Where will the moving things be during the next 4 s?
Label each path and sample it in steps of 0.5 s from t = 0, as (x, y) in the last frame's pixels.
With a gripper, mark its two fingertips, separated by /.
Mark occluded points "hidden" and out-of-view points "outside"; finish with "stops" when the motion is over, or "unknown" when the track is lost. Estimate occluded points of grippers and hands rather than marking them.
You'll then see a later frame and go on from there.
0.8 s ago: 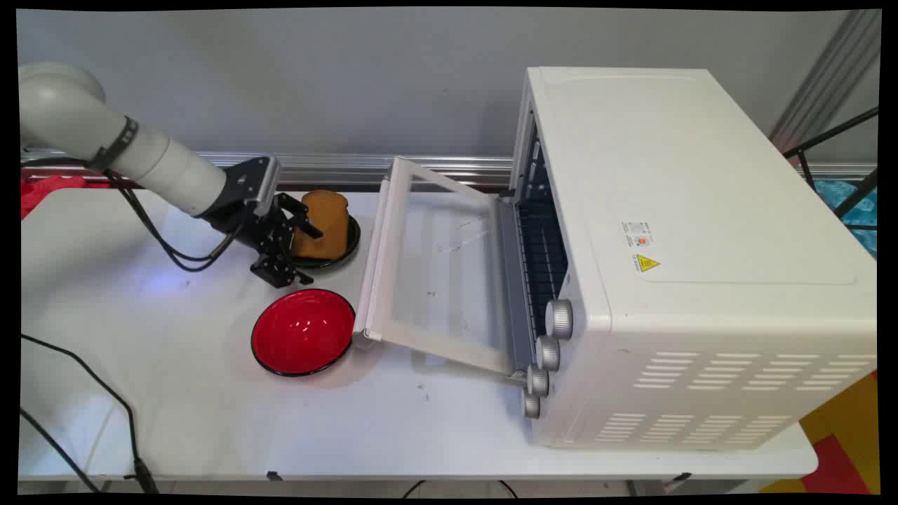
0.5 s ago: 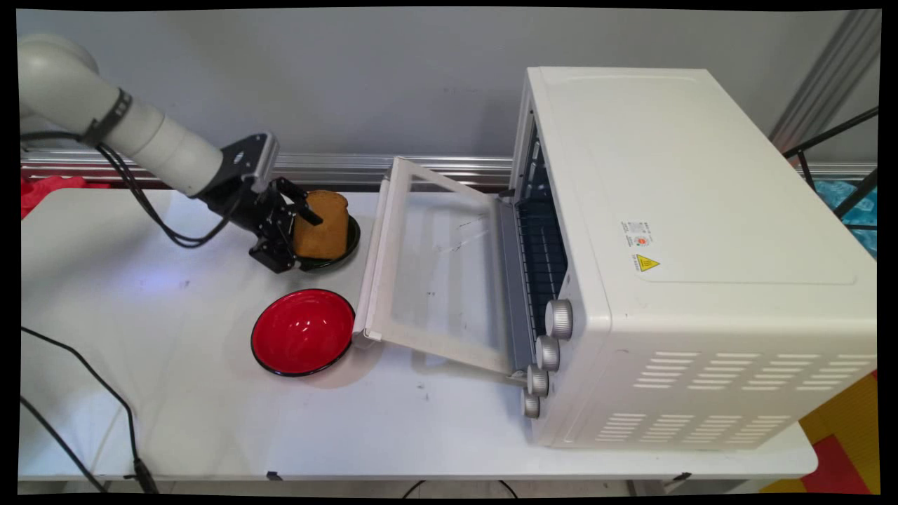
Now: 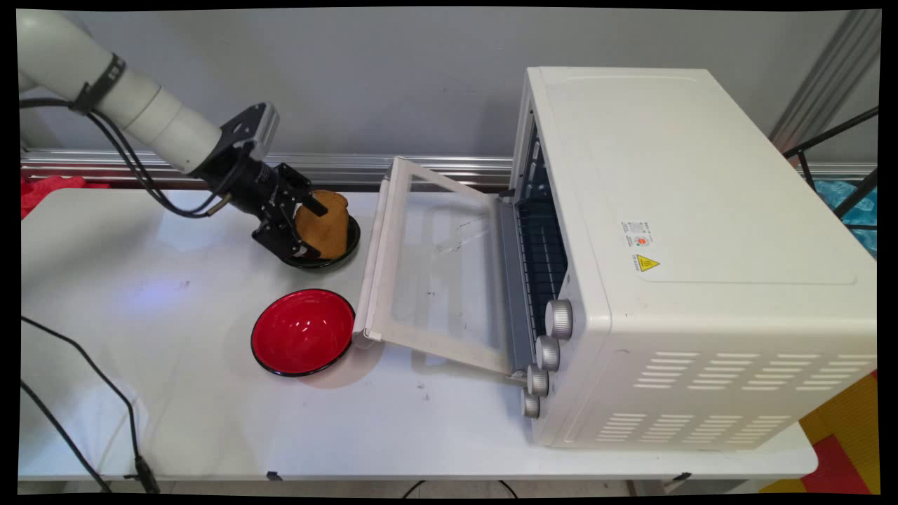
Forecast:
white oven door with glass window: (439, 267) (439, 267) (439, 267) (439, 267) (439, 267) (439, 267) (439, 267) (446, 257) (452, 250)
black robot gripper: (326, 212)/(317, 255) (337, 213)/(329, 253) (345, 224)/(331, 257) (354, 238)/(348, 249) (362, 243)/(356, 253) (369, 248)/(364, 257) (375, 251)/(370, 260) (388, 235)/(384, 243) (400, 220)/(396, 229)

